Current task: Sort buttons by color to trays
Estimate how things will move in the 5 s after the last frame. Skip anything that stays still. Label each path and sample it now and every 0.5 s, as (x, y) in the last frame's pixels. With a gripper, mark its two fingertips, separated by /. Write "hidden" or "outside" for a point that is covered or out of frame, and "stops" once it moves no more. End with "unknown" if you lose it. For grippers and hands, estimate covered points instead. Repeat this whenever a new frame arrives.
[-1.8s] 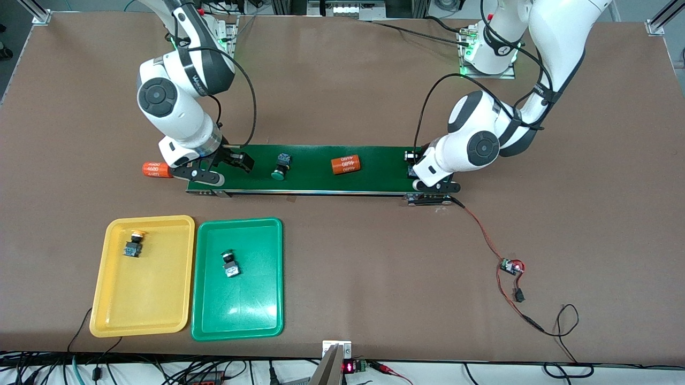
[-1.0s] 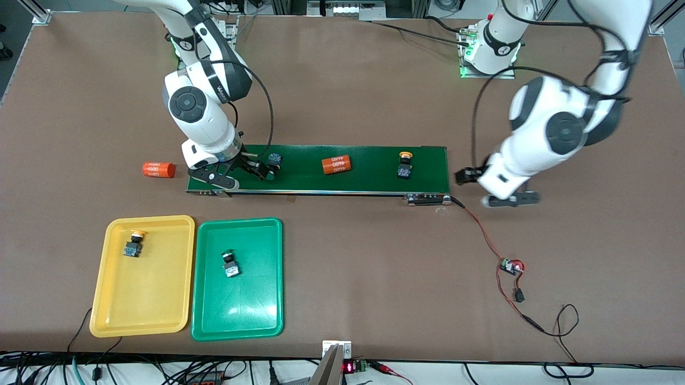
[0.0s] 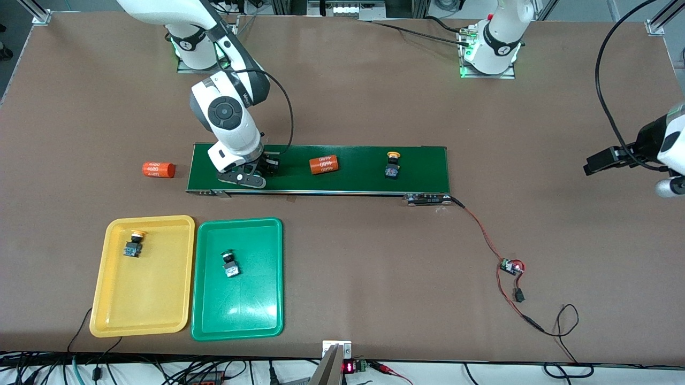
green push button: (263, 166) (237, 188) (212, 210) (243, 234) (252, 243) stops
yellow push button: (393, 165) (386, 165) (380, 165) (373, 165) (367, 165) (360, 165) (354, 165) (348, 164) (341, 164) (335, 164) (328, 164)
orange cylinder: (323, 165) (317, 165) (311, 165) (305, 165) (298, 165) (292, 165) (285, 165) (279, 165) (273, 165) (266, 165) (260, 165)
robot's left gripper: (586, 171)/(626, 164) (589, 161)/(630, 156) (599, 162)/(641, 158) (606, 156)/(649, 155) stops
robot's right gripper: (251, 170)/(270, 174) (245, 183)/(255, 184) (202, 222)/(213, 222) (236, 251)/(246, 248) (235, 256)/(256, 250) (220, 251)/(251, 243) (208, 221)/(241, 217) (207, 187)/(240, 186) (203, 167)/(235, 169) (241, 159)/(271, 162) (248, 155)/(278, 158)

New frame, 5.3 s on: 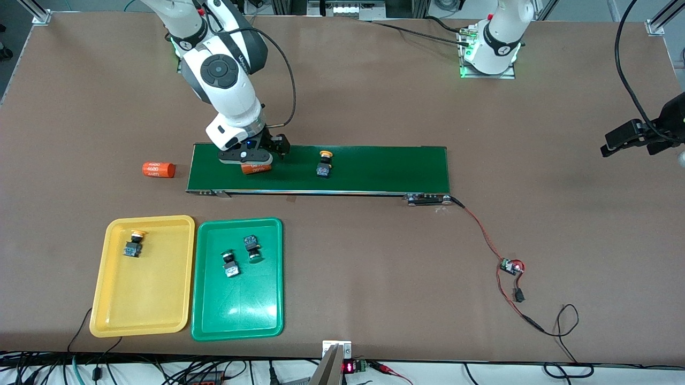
yellow push button: (324, 164) (317, 164) (310, 164) (304, 164) (299, 163) (294, 162) (289, 162) (264, 172) (228, 189) (196, 205) (175, 222)
orange cylinder: (256, 165) (248, 165) (241, 165) (235, 165) (228, 164) (222, 164) (215, 164) (209, 164) (203, 164) (197, 164) (190, 165)
robot's right gripper: (250, 156)/(280, 158) (254, 157)/(284, 157) (261, 156)/(291, 157) (266, 160)/(295, 160) (267, 163)/(296, 163) (266, 164)/(294, 165) (266, 164)/(293, 165) (271, 169)/(284, 169) (246, 190)/(260, 190) (178, 220)/(193, 218) (166, 232)/(180, 231)

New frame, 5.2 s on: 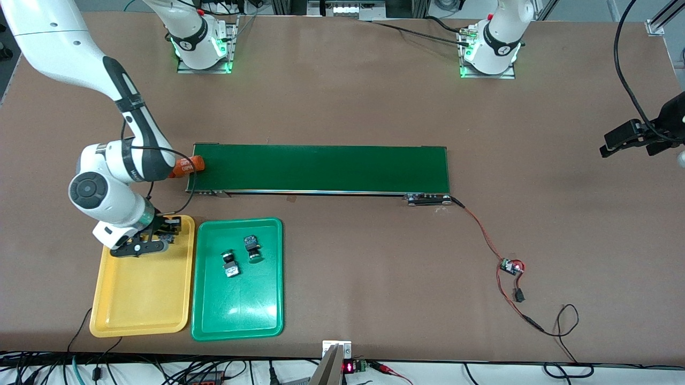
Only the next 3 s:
yellow push button: (169, 227) (161, 236) (164, 242) stops
orange cylinder: (188, 166) (170, 179) (165, 188) stops
robot's right gripper: (160, 234)/(174, 233) (152, 242)/(166, 241) (142, 247)/(171, 243) (122, 215)/(156, 213) (74, 155)/(118, 153) (49, 129)/(91, 131) (49, 136)/(91, 136)

